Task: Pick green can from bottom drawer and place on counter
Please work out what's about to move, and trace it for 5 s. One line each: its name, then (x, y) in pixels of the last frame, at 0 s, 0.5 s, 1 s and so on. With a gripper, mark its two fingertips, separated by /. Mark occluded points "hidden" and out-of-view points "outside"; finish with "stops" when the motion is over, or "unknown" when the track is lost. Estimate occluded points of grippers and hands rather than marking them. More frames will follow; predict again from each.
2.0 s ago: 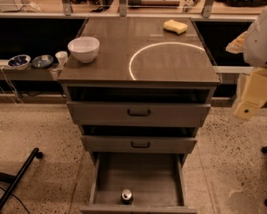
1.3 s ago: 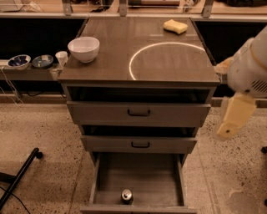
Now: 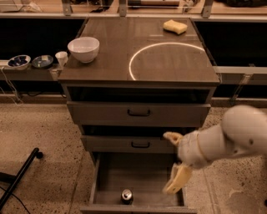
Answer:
robot gripper: (164, 135)/(164, 192) (150, 154)/(152, 208) (143, 158)/(146, 209) (143, 154)/(140, 200) (142, 157)/(139, 202) (139, 160)/(134, 201) (134, 163)/(129, 201) (128, 170)/(125, 203) (122, 176)/(122, 204) (121, 181)/(121, 205) (120, 188)/(121, 205)

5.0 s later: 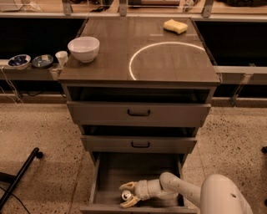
green can: (127, 197) (127, 196) (127, 196) (134, 182) (140, 169) (147, 158) (152, 151) (156, 144) (161, 134) (165, 118) (168, 95)
robot gripper: (120, 188)/(121, 205) (120, 188)/(121, 202) (121, 188)/(121, 198) (127, 174)/(128, 185) (133, 160)/(135, 171) (139, 149)/(142, 160) (144, 142)/(147, 153) (147, 135)/(150, 147) (151, 124)/(154, 137) (154, 107)/(157, 120) (156, 82)/(159, 96)

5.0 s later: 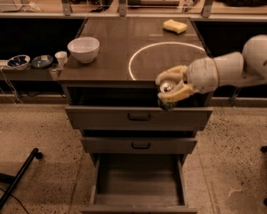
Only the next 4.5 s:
green can: (168, 95) (169, 76) (178, 59) (178, 56) (176, 53) (171, 52) (169, 54) (166, 52) stops
robot gripper: (156, 82)/(159, 96) (158, 60)/(159, 72) (169, 40)/(168, 49) (169, 37)/(167, 46) (166, 35)/(164, 43) (162, 32)/(158, 40) (161, 33)/(156, 39) (160, 33)/(155, 37) stops

